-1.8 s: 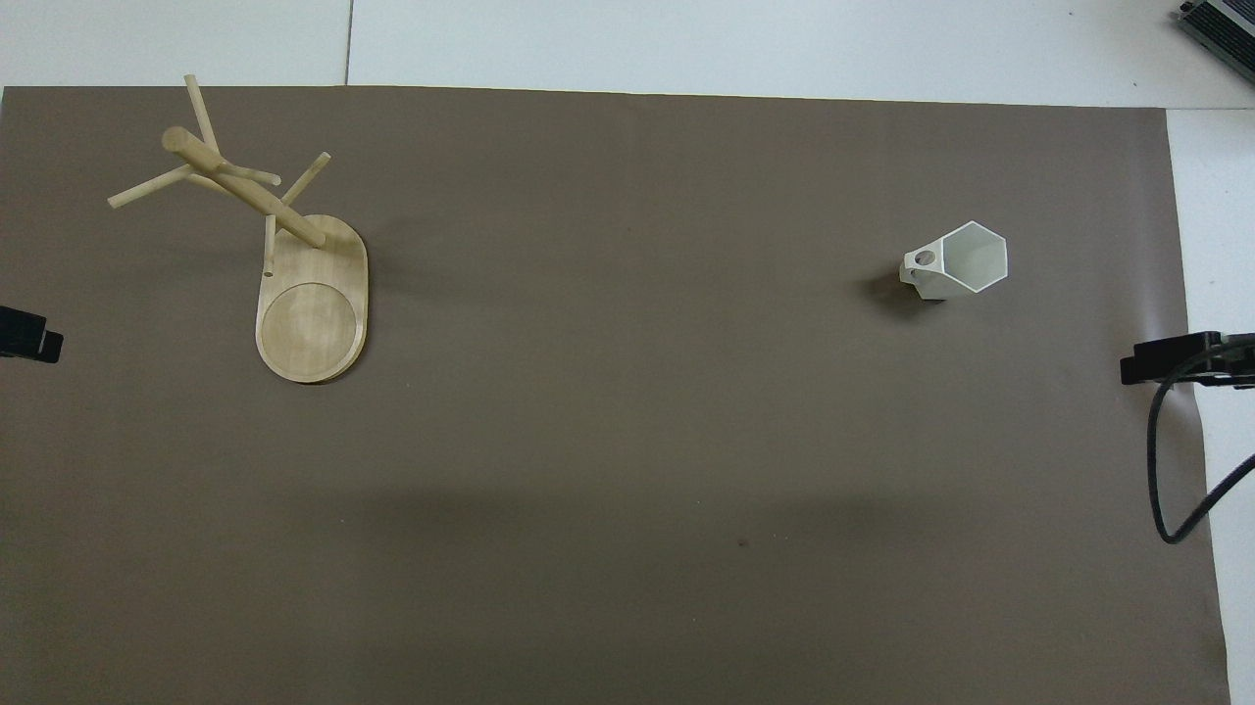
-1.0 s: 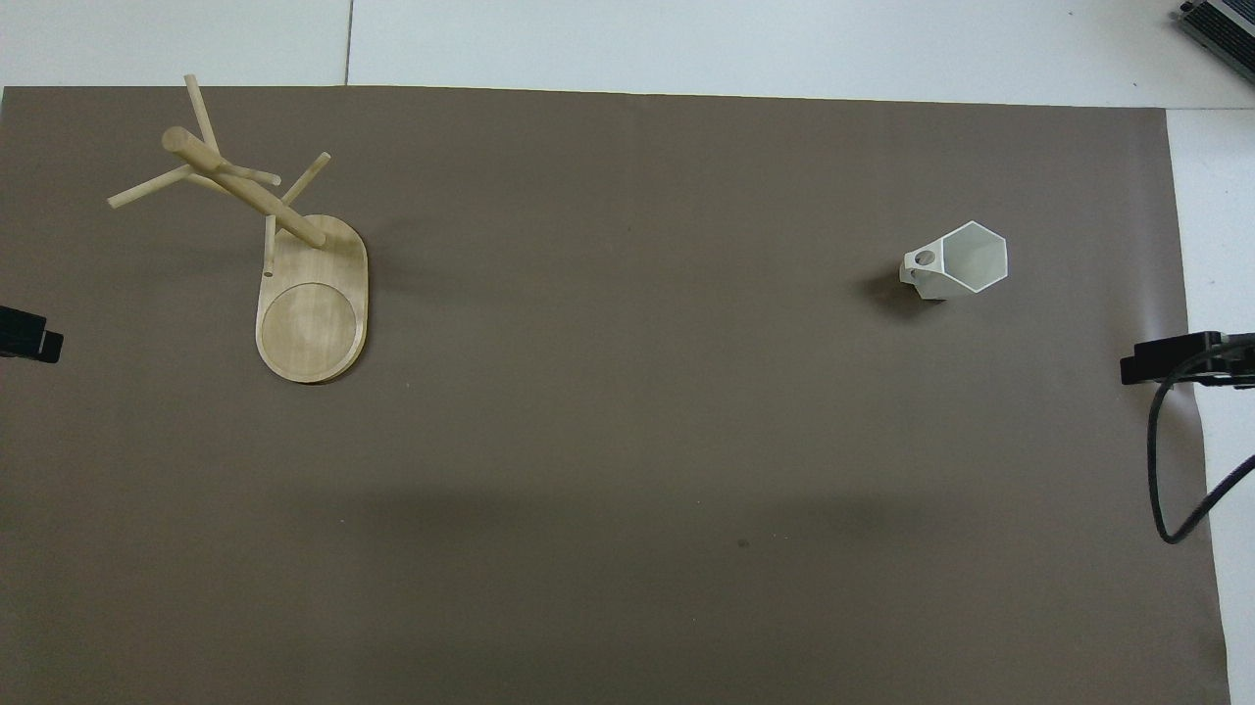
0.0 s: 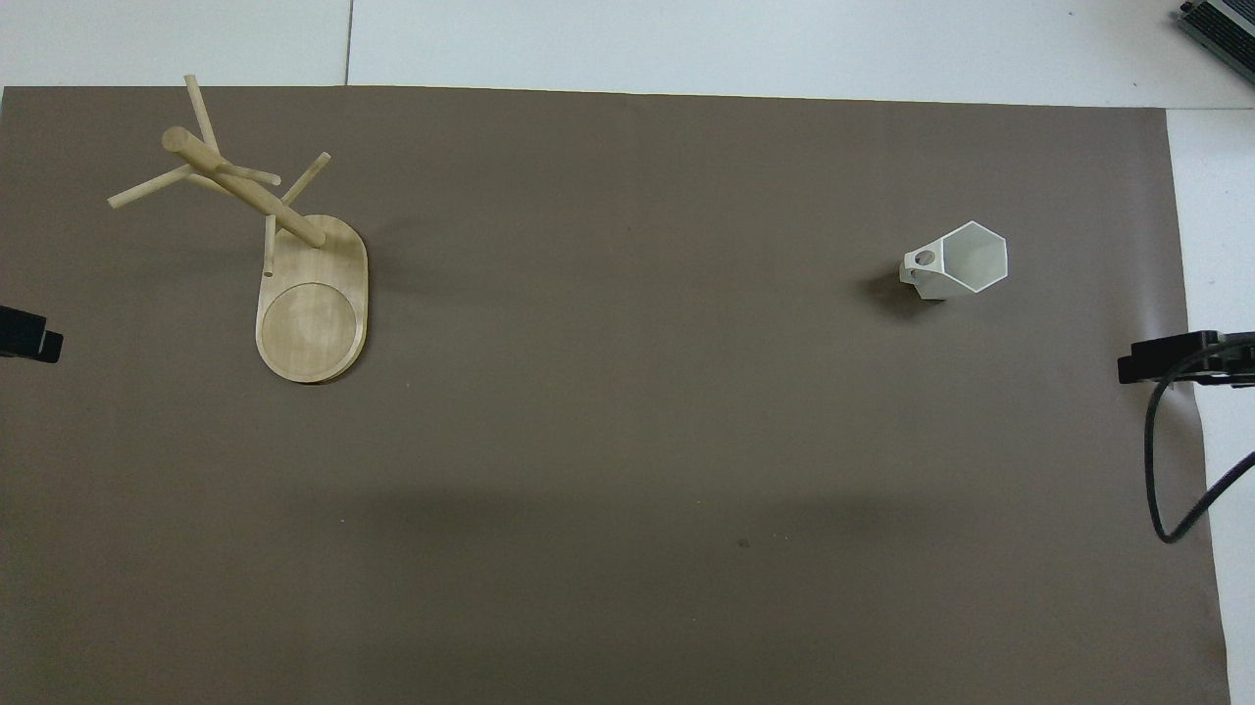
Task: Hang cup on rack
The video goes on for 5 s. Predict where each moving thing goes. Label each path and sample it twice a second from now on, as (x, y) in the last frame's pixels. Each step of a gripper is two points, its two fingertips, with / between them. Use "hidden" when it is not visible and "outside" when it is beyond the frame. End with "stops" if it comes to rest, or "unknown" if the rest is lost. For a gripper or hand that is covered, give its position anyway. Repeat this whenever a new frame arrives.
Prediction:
robot's right gripper: (1233, 375)/(1128, 370) (1233, 374)/(1128, 370) (1234, 374)/(1129, 370) (1234, 374)/(1129, 370) (1193, 339)/(1096, 335) (1134, 300)/(1048, 297) (1072, 286)/(997, 284) (1047, 280)/(976, 275) (1033, 271)/(966, 260) (1017, 272)/(962, 265) (987, 265)/(984, 265)

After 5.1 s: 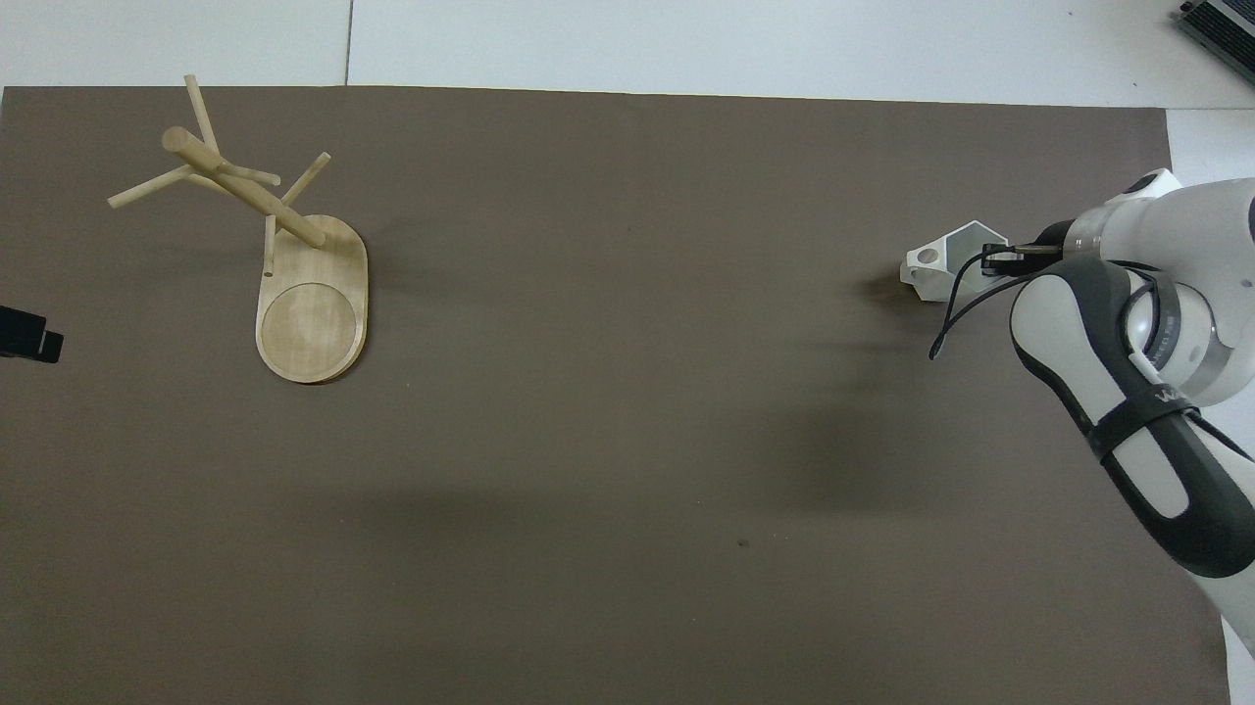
white hexagonal cup: (957, 262) (964, 273) (913, 312) (828, 326) (585, 324) (469, 322) (401, 316) (371, 311) (357, 311) stops
robot's left gripper: (41, 349)/outside (41, 349)/outside (41, 349)/outside (41, 349)/outside (33, 353)/outside (70, 354)/outside (109, 364)/(59, 276) (198, 366)/(169, 262) (303, 387)/(276, 277) (303, 390)/(276, 275) (322, 394)/(291, 285)
robot's right gripper: (986, 267)/(983, 267) (997, 273)/(995, 273) (949, 312)/(946, 312) (804, 324)/(802, 324) (610, 332)/(607, 331) (494, 332)/(492, 331) (454, 329)/(452, 328) (438, 328)/(435, 327) (415, 328)/(412, 327) stops

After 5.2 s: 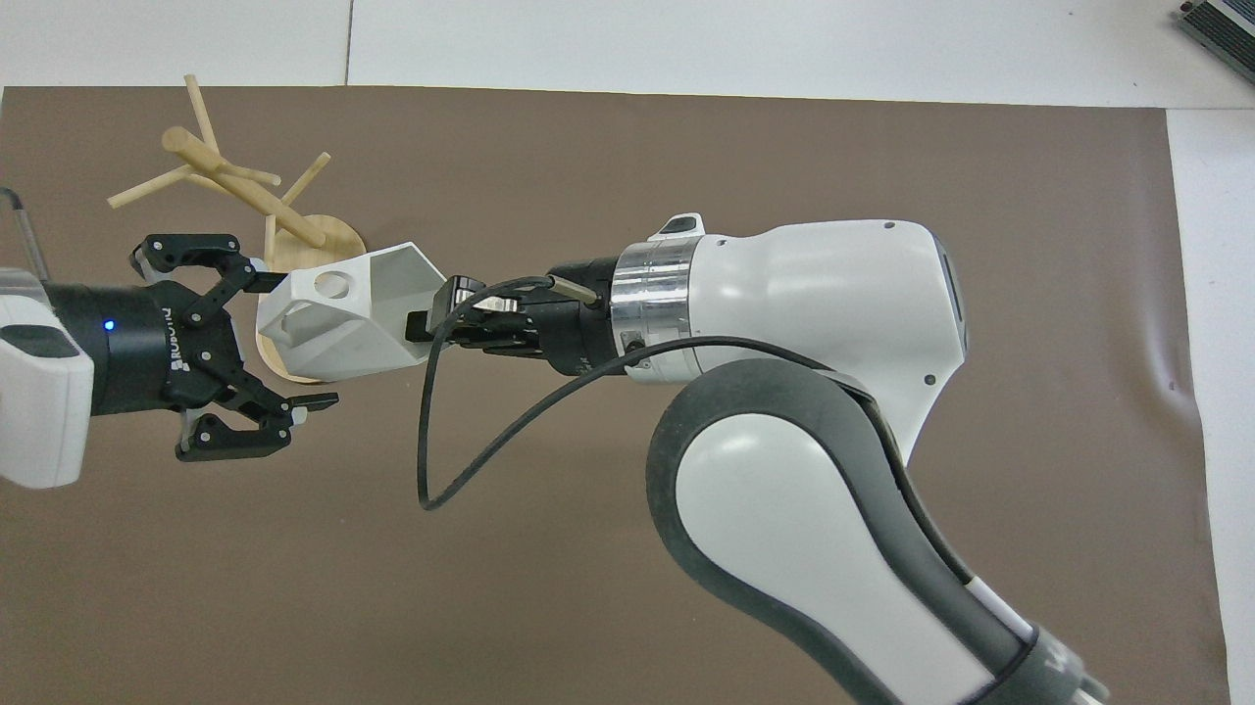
white hexagonal cup: (353, 313) (353, 313) (355, 313) (355, 312) (359, 308) (347, 293) (332, 280) (321, 273) (315, 266) (333, 251) (337, 235)
robot's left gripper: (329, 394)/(298, 286) (358, 394)/(325, 289) (360, 377)/(335, 299) (366, 376)/(341, 298) (368, 373)/(342, 295) (376, 362)/(346, 285) (343, 349)/(306, 278) (335, 338)/(287, 283) (335, 325)/(280, 285) (359, 310)/(304, 285) (365, 285)/(310, 271)
robot's right gripper: (412, 331)/(409, 330) (413, 330)/(410, 329) (413, 330)/(410, 329) (420, 330)/(402, 324) (452, 338)/(384, 314) (481, 324)/(403, 291) (592, 256)/(530, 210) (757, 248)/(684, 230) (922, 226)/(843, 224) (1048, 226)/(966, 216) (1116, 245)/(1030, 234)

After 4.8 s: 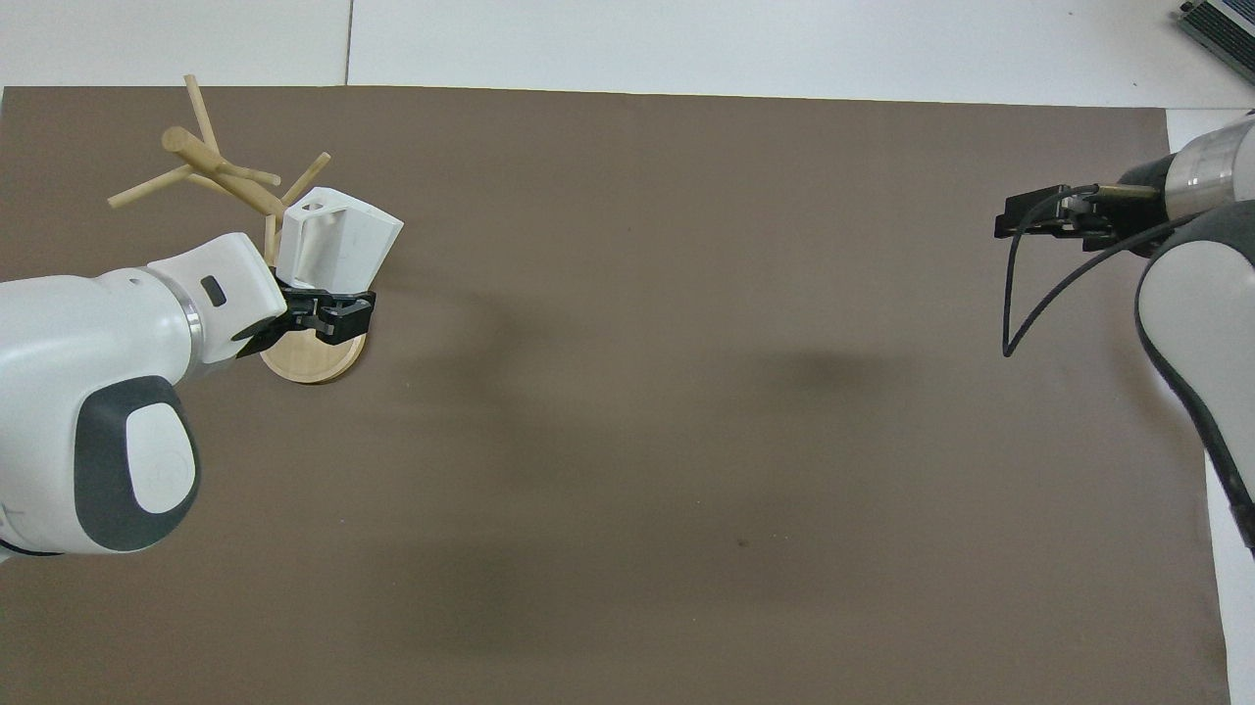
white hexagonal cup: (339, 243) (333, 226) (324, 205) (308, 197) (298, 198) (286, 201) stops
robot's left gripper: (365, 297)/(310, 278) (366, 271)/(311, 261) (362, 255)/(307, 248) (342, 248)/(288, 246) (333, 247)/(279, 248) (331, 244)/(279, 252) (324, 238)/(275, 251) (327, 230)/(261, 248) (300, 246)/(224, 257) (218, 301)/(122, 301) (173, 327)/(62, 320)
robot's right gripper: (1081, 239)/(998, 227) (1155, 259)/(1065, 247) (1206, 304)/(1111, 291) (1241, 315)/(1140, 301) (1242, 330)/(1140, 318) (1210, 338)/(1111, 327) (1192, 339)/(1093, 332) (1202, 324)/(1102, 323) stops

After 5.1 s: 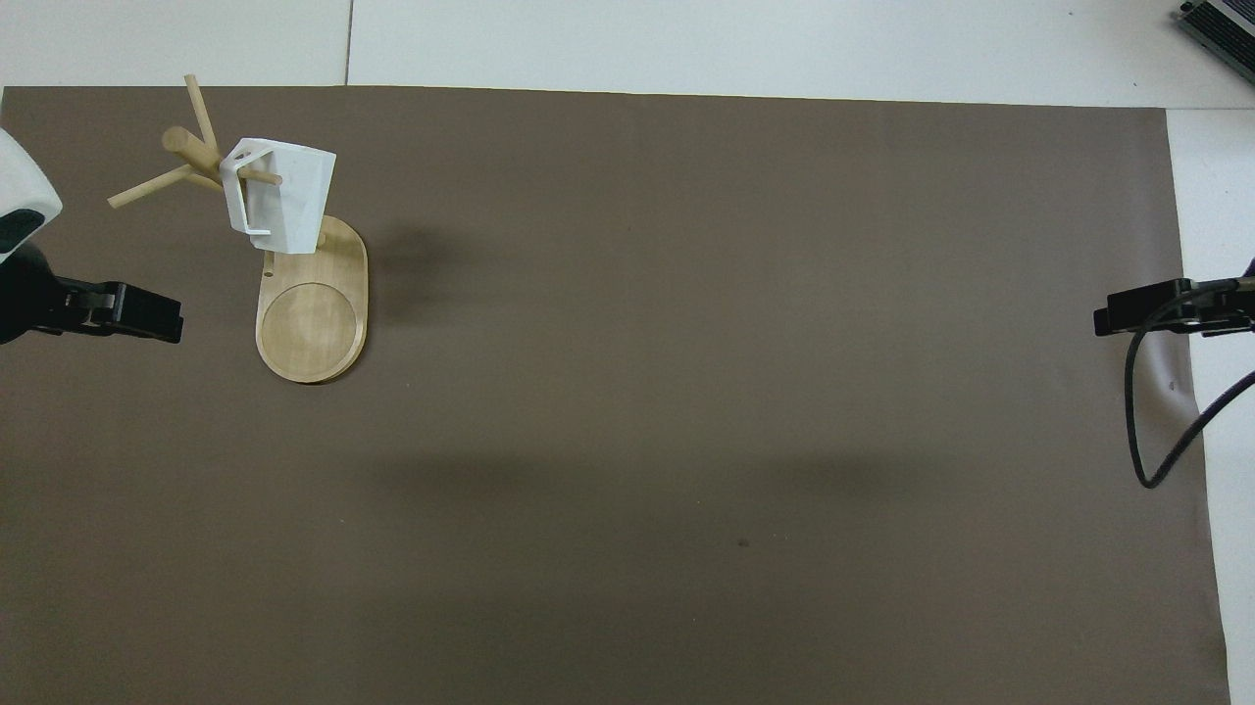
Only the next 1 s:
robot's left gripper: (166, 330)/(54, 323) (139, 339)/(20, 333) (141, 336)/(22, 330)

